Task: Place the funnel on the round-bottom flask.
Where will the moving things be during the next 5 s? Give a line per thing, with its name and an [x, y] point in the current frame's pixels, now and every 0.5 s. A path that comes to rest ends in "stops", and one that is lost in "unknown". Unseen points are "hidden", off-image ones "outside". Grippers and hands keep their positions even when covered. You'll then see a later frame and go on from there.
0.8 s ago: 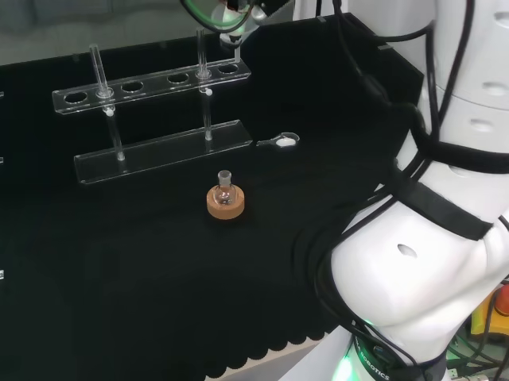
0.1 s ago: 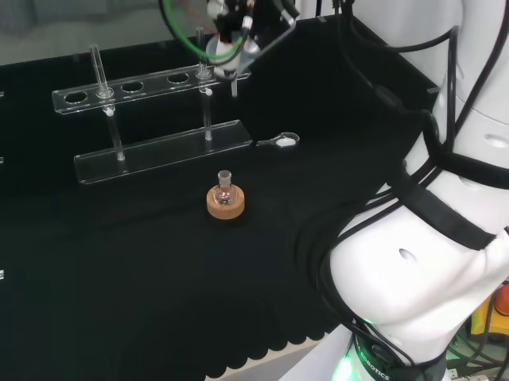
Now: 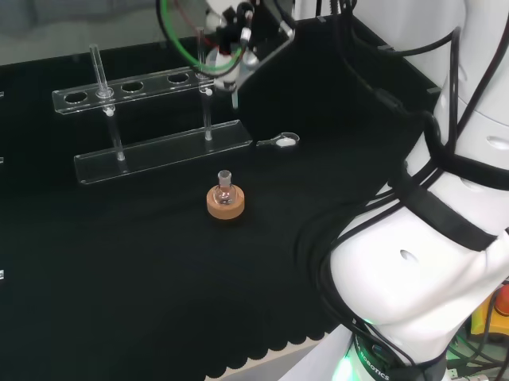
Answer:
translucent plastic funnel: [236, 80] [235, 117] [232, 132] [230, 138] [228, 144] [227, 148] [227, 152] [227, 154] stops
robot's hand: [225, 72] [224, 110] [221, 125] [220, 131] [219, 139] [216, 142] [215, 146] [216, 149] [217, 152] [216, 154] [219, 156]

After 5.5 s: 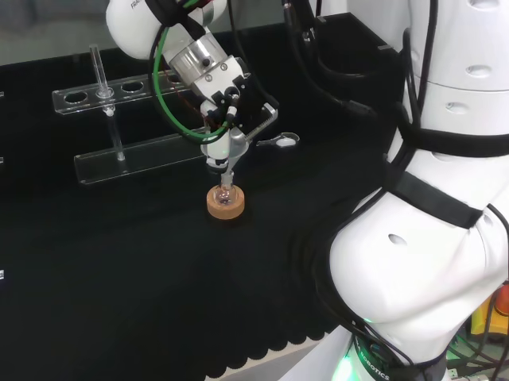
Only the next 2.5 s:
robot's hand: [218, 155] [214, 154] [220, 151] [217, 149] [205, 144] [218, 125]

